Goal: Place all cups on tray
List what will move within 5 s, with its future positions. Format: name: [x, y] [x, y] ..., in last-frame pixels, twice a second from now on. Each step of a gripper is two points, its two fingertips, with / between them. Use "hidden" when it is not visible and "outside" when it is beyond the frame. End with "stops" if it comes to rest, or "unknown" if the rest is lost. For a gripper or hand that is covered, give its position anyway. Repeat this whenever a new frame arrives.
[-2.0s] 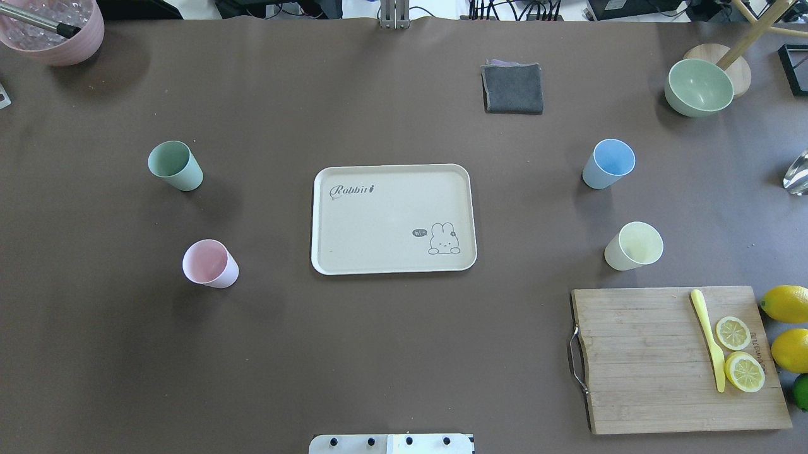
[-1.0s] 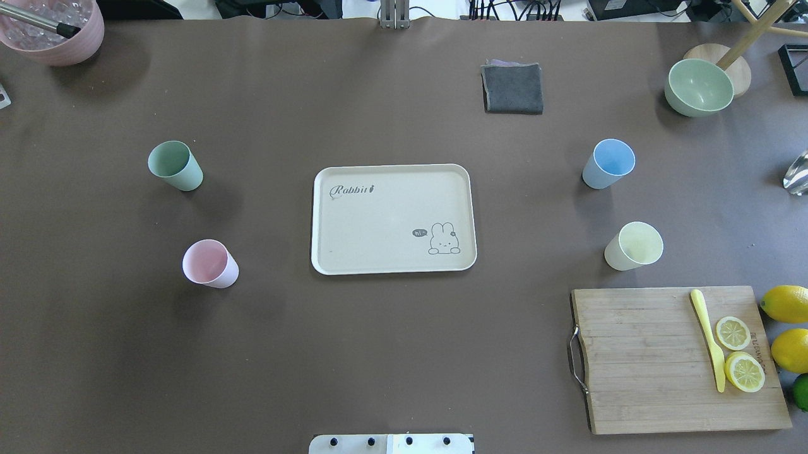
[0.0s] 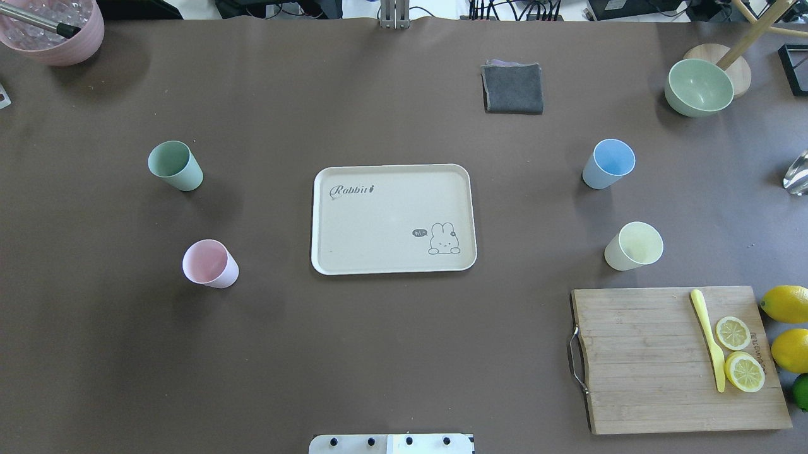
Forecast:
pale yellow cup: [634, 246] [634, 246] [634, 246] [634, 246] [634, 246] [634, 246] [634, 246] [634, 246] [634, 246] [629, 243] [611, 233]
robot's left gripper: outside outside outside outside outside outside outside/[31, 154] outside/[42, 157] stops
robot's right gripper: outside outside outside outside outside [782, 169]/outside [693, 179]/[740, 183] [632, 216]/[679, 219] [632, 239]/[679, 240] [631, 254]/[671, 254] [644, 256]/[648, 256]

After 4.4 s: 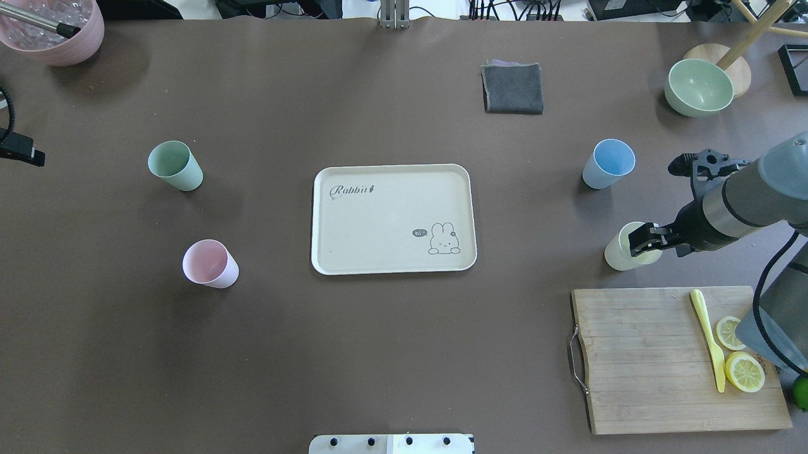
pale yellow cup: [634, 246] [616, 236] [598, 225] [554, 203] [519, 199] [467, 202] [456, 214] [444, 227] stops
robot's left gripper: outside/[44, 159] outside/[45, 160] outside/[47, 156] [38, 176]/[90, 171] [110, 209]/[160, 203] [145, 223]/[194, 216] [157, 231]/[206, 223] [157, 231]/[206, 224] [161, 238]/[210, 231] [166, 246]/[214, 241] [175, 259]/[216, 256]
robot's right gripper: [631, 250]/[676, 251] [642, 257]/[652, 257] [631, 242]/[633, 242] [573, 210]/[575, 210] [518, 201]/[520, 201] [484, 207]/[486, 207] [471, 226]/[473, 226] [461, 230]/[463, 230] [455, 231]/[466, 232] [435, 212]/[478, 217] [435, 191]/[485, 199]

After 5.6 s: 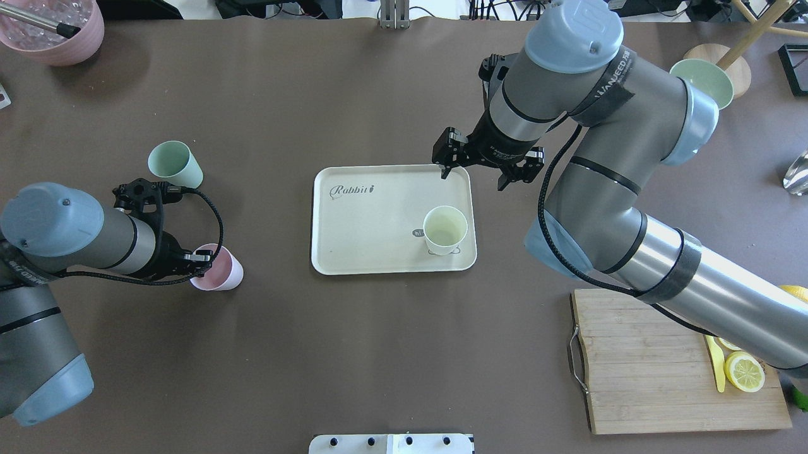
pink cup: [216, 267] [238, 243] [301, 227] [336, 227] [340, 233] stops
blue cup: hidden hidden [609, 164] [609, 164] [609, 164] [609, 164] [609, 164] [608, 164] [608, 164] [594, 160] [549, 142]
robot's left gripper: [203, 269]/[204, 269] [220, 248]/[221, 248] [288, 226]/[290, 226] [319, 229]/[320, 229] [326, 235]/[327, 235] [326, 241]/[327, 241] [319, 243]/[332, 241] [301, 243]/[348, 236] [302, 239]/[350, 232] [296, 230]/[344, 223] [257, 193]/[307, 188]
robot's right gripper: [446, 174]/[497, 184] [467, 161]/[518, 173] [512, 141]/[564, 152] [593, 113]/[647, 114] [634, 121]/[686, 117] [641, 134]/[691, 130] [620, 146]/[666, 142] [614, 166]/[658, 161] [616, 169]/[637, 167] [619, 157]/[621, 157] [584, 135]/[586, 135]

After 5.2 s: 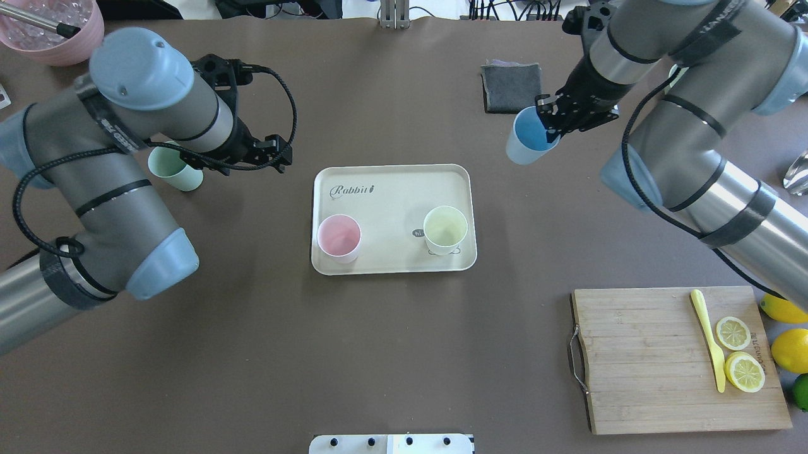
blue cup: [533, 135] [491, 149] [459, 165] [436, 177] stops
green cup: [175, 165] [175, 165] [175, 165] [175, 165] [175, 165] [175, 165] [175, 165] [175, 165] [185, 150] [228, 149] [293, 168]
robot's left gripper: [235, 171]/[285, 169] [173, 133]/[223, 137] [151, 134]/[199, 138] [130, 120]/[179, 125] [118, 119]/[165, 125] [117, 132]/[162, 139] [126, 146]/[170, 151] [157, 164]/[177, 166] [172, 154]/[174, 154] [210, 128]/[211, 128] [290, 162]/[291, 162]
robot's right gripper: [553, 138]/[555, 138] [475, 148]/[477, 148] [459, 166]/[461, 166] [454, 179]/[455, 179] [445, 176]/[464, 178] [435, 151]/[480, 158] [444, 128]/[492, 137] [455, 111]/[505, 122] [462, 97]/[512, 110] [482, 90]/[534, 103] [550, 93]/[602, 98]

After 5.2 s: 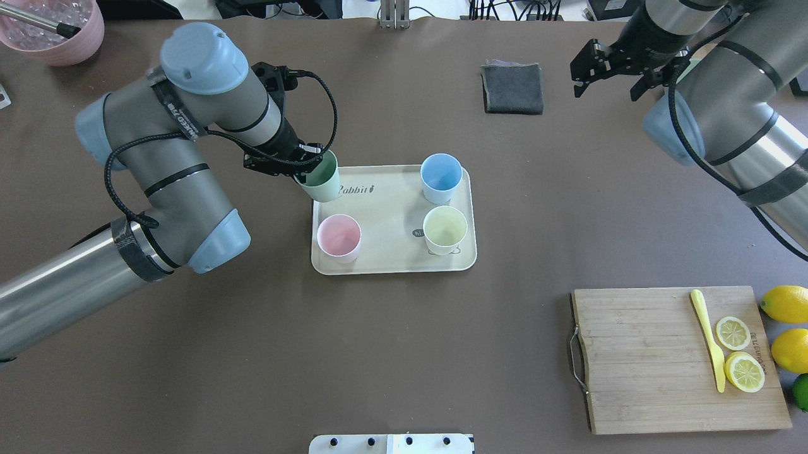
green cup: [317, 175] [334, 187] [341, 186] stops
robot's left gripper: [303, 177]/[304, 177] [320, 190]/[321, 190] [329, 184]/[331, 184] [316, 181]/[349, 179] [275, 145]/[323, 139] [142, 88]/[193, 83] outside/[24, 68] outside outside outside outside
robot's right gripper: [578, 94]/[630, 97] [617, 104]/[668, 106] [621, 108]/[673, 109] [627, 108]/[679, 110] [661, 123]/[713, 124] [713, 144]/[766, 144] [790, 159]/outside outside outside outside outside

